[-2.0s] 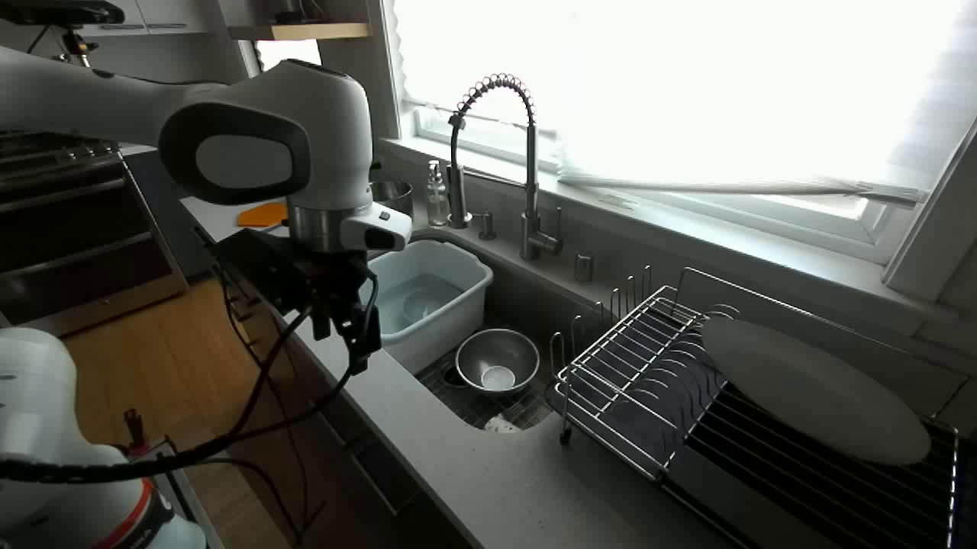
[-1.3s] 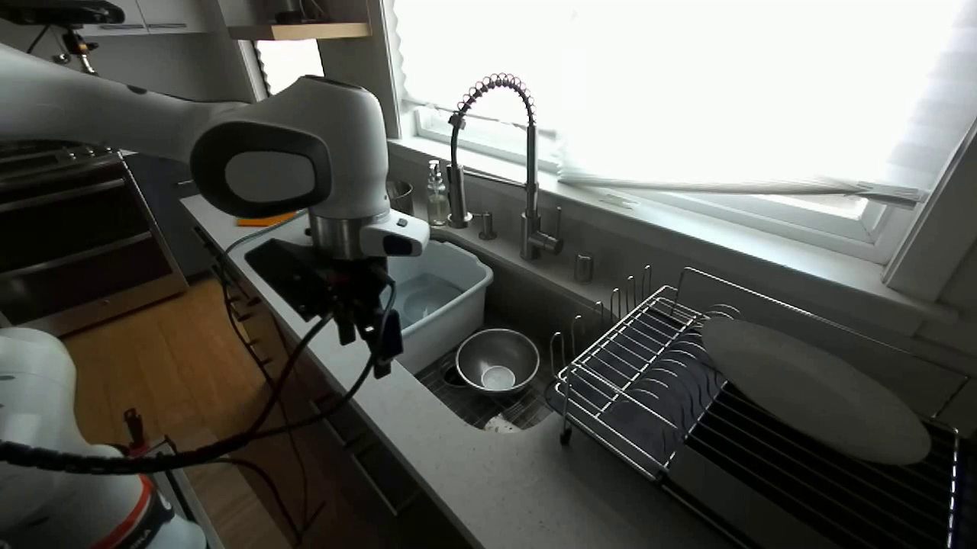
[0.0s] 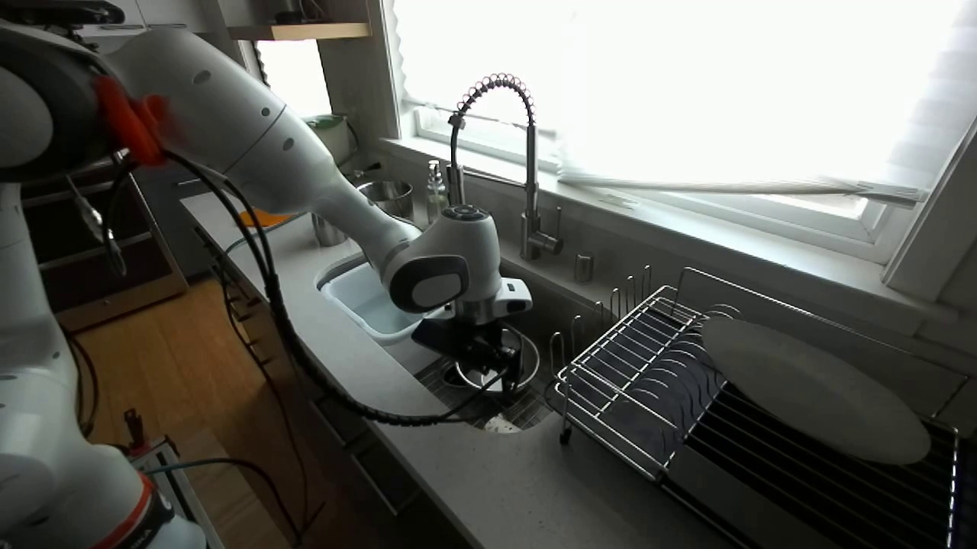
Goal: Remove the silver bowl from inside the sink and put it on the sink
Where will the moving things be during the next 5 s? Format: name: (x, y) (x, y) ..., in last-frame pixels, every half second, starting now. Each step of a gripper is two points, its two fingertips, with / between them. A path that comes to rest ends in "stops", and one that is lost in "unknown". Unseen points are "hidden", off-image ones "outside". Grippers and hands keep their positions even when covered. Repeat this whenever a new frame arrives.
silver bowl: (496, 363) (496, 363) (496, 363) (496, 363) (496, 363) (496, 363) (495, 363) (487, 362) (494, 340) (506, 323) (520, 304)
gripper: (506, 390)/(469, 373) (514, 381)/(481, 364) (520, 387)/(490, 366) (528, 398)/(499, 375) (523, 396)/(506, 382) (529, 399)/(502, 376) (519, 393)/(509, 384) (518, 385)/(515, 383) (525, 362)/(523, 360) (540, 353)/(538, 350) (541, 339)/(539, 337)

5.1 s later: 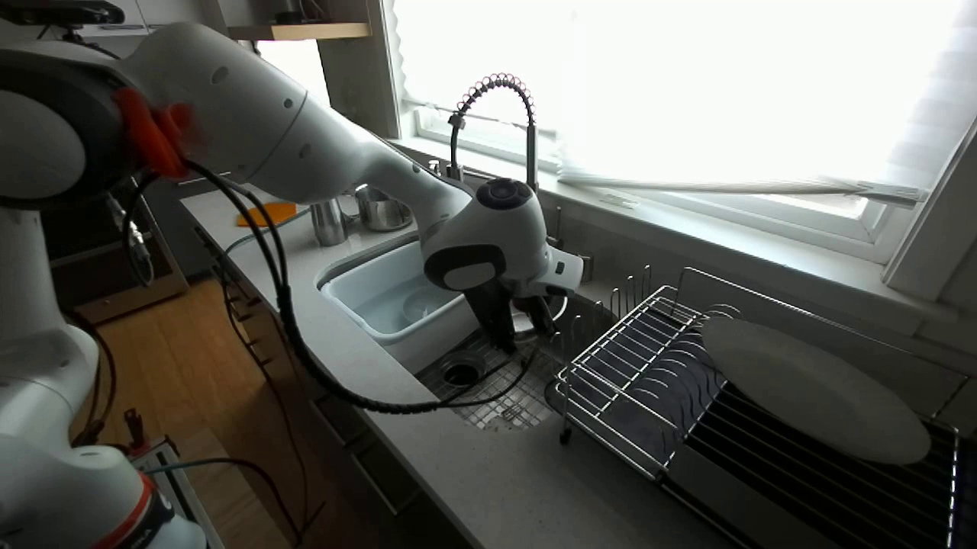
silver bowl: (522, 302) (540, 294) (556, 290) (574, 289) (594, 290) (611, 288) (623, 283) stops
gripper: (542, 337)/(540, 334) (547, 329)/(545, 326) (560, 329)/(559, 326) (582, 323)/(581, 319) (594, 327)/(594, 323) (607, 321)/(607, 318) (619, 317)/(620, 314) (623, 320)/(627, 301) (621, 318)/(628, 281) (614, 312)/(620, 276) (607, 299)/(610, 264)

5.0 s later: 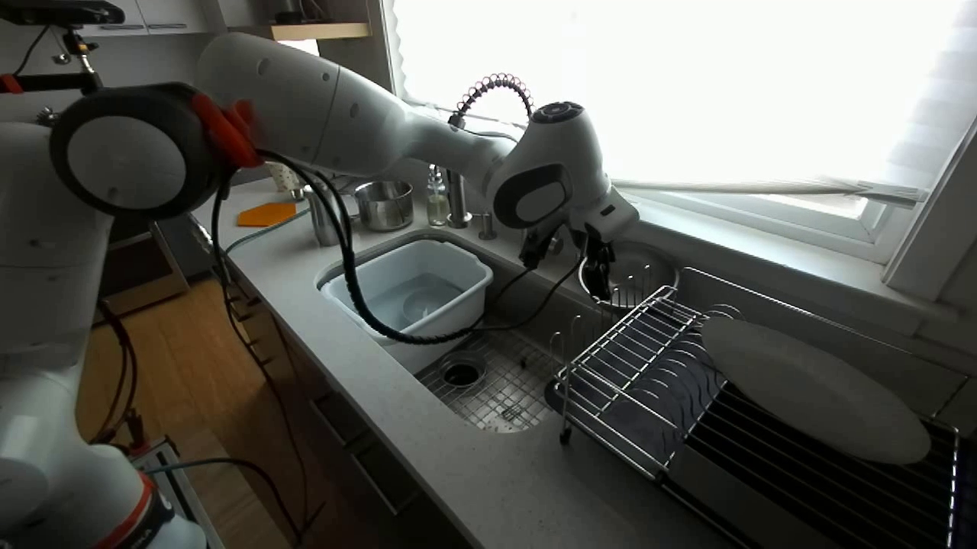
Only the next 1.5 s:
gripper: (607, 299)/(610, 264) (581, 281)/(577, 249) (569, 255)/(553, 227) (555, 233)/(532, 206)

